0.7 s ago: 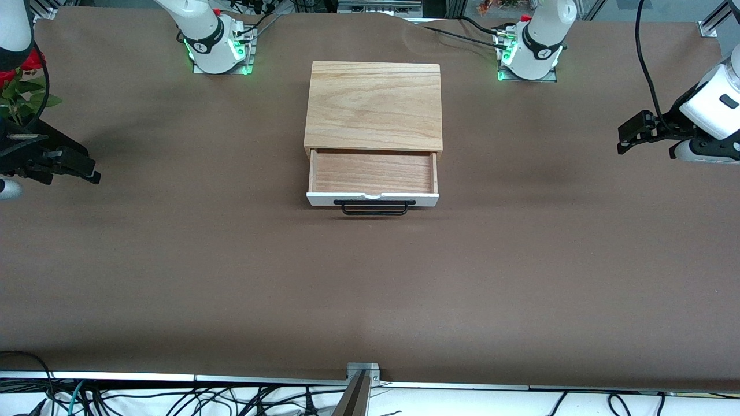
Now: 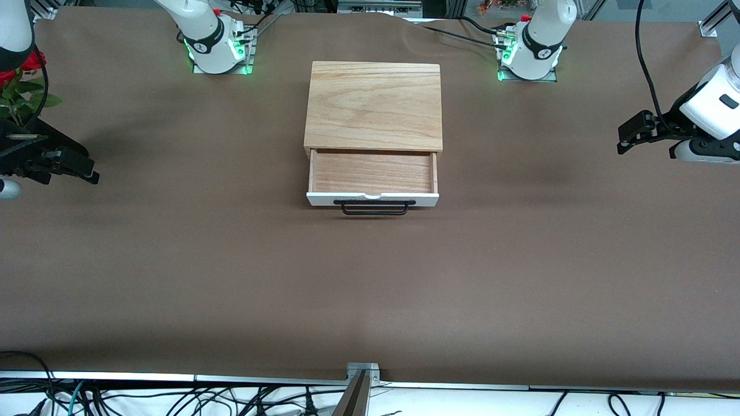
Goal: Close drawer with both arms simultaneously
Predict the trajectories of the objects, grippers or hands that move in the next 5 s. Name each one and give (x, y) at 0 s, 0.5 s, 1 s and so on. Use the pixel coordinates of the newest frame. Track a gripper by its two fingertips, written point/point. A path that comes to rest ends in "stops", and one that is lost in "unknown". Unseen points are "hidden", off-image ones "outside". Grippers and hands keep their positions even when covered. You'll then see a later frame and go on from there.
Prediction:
robot's left gripper: (620, 150)/(668, 153) (620, 150)/(668, 153) (620, 150)/(668, 153) (620, 151)/(669, 154) (621, 151)/(669, 154) (611, 150)/(655, 154) (607, 161)/(647, 165) (546, 174)/(582, 183) (459, 204)/(492, 216) (430, 211)/(461, 222) (407, 209)/(436, 217)
robot's right gripper: (51, 181)/(96, 181) (51, 181)/(95, 181) (51, 181)/(95, 181) (51, 181)/(95, 181) (51, 181)/(95, 181) (57, 183)/(100, 183) (123, 206)/(163, 202) (209, 235)/(243, 228) (259, 229)/(290, 221) (290, 226)/(319, 218) (317, 217)/(345, 208)

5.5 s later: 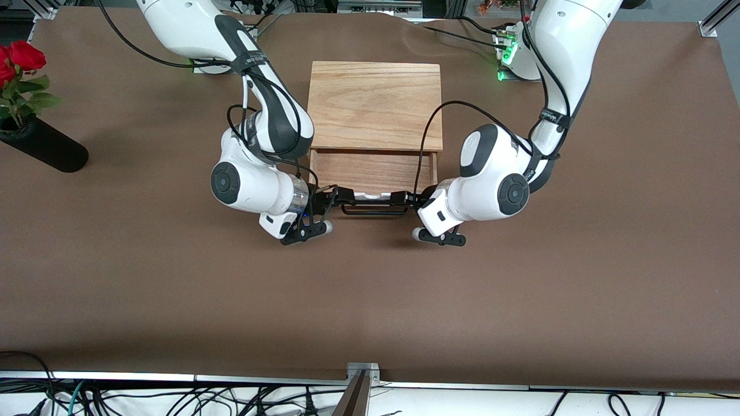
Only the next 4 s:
white-front wooden drawer with black handle: (372, 168) (372, 163) (373, 151) (373, 136) (373, 127) stops
robot's left gripper: (391, 201)/(420, 207) (392, 199)/(421, 204) (397, 188)/(425, 193) (407, 172)/(436, 179) (409, 160)/(438, 167) (410, 156)/(439, 163) (432, 175)/(462, 180) (508, 168)/(547, 176) (575, 124)/(623, 127)
robot's right gripper: (326, 211)/(354, 202) (326, 207)/(353, 197) (327, 196)/(354, 186) (327, 181)/(354, 171) (331, 168)/(357, 158) (332, 165)/(358, 155) (316, 196)/(342, 184) (229, 241)/(263, 227) (115, 250)/(158, 243)

